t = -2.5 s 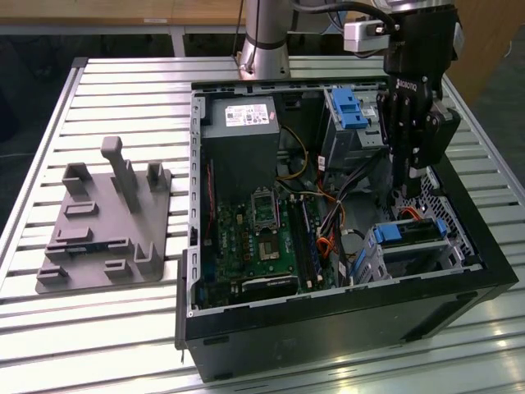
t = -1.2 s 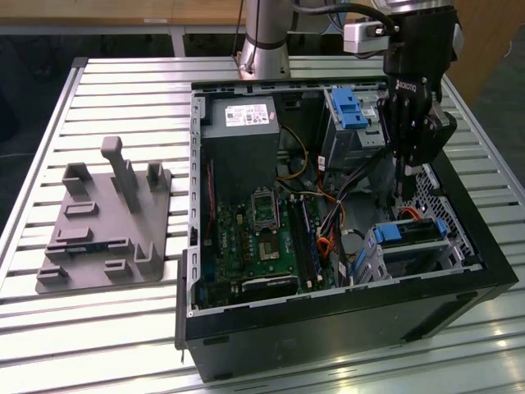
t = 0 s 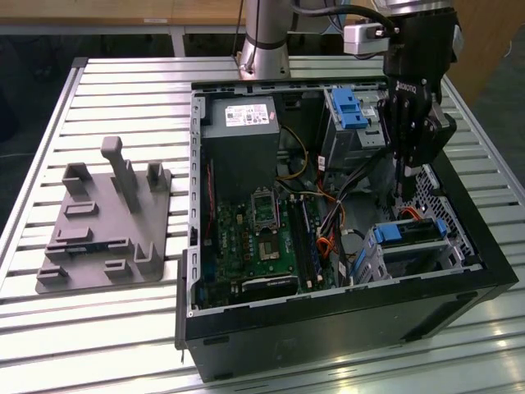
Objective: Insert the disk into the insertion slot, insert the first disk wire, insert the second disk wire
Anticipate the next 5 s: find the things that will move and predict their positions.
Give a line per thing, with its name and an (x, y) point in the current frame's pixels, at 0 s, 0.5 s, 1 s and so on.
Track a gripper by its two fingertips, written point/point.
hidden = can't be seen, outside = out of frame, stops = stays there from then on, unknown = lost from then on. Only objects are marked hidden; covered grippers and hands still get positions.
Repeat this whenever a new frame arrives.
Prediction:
gripper: (411, 180)/(413, 182) (414, 180)/(417, 181) (418, 179)/(420, 180) (419, 182)/(421, 183) (417, 182)/(419, 184) (417, 184)/(420, 185) (421, 184)/(424, 186) (420, 184)/(423, 186) (419, 185)/(421, 186) (414, 182)/(417, 184) (411, 180)/(413, 182)

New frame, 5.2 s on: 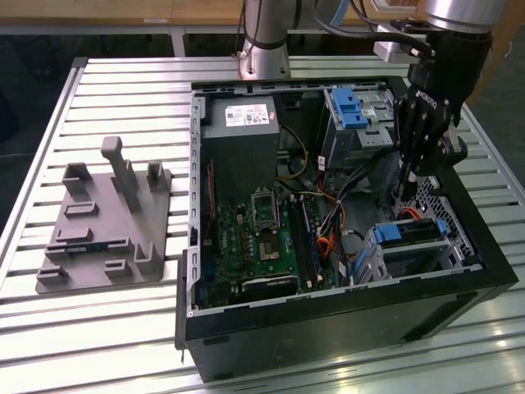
gripper: (411, 179)/(413, 181) (413, 178)/(415, 180) (416, 180)/(418, 182) (418, 184)/(420, 186) (421, 189)/(423, 191) (421, 193)/(423, 195) stops

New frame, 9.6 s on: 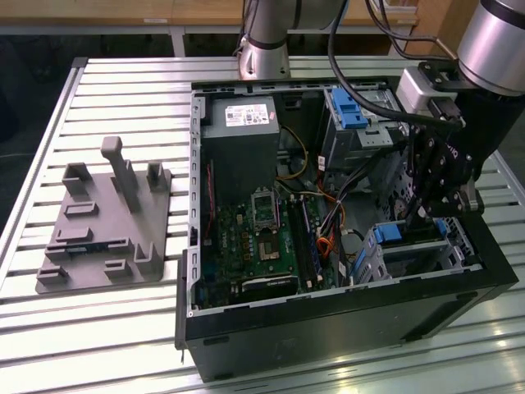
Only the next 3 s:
gripper: (422, 200)/(424, 202) (422, 201)/(424, 203) (422, 203)/(424, 205) (420, 199)/(427, 208) (423, 190)/(433, 203) (429, 178)/(440, 191) (435, 166)/(447, 179)

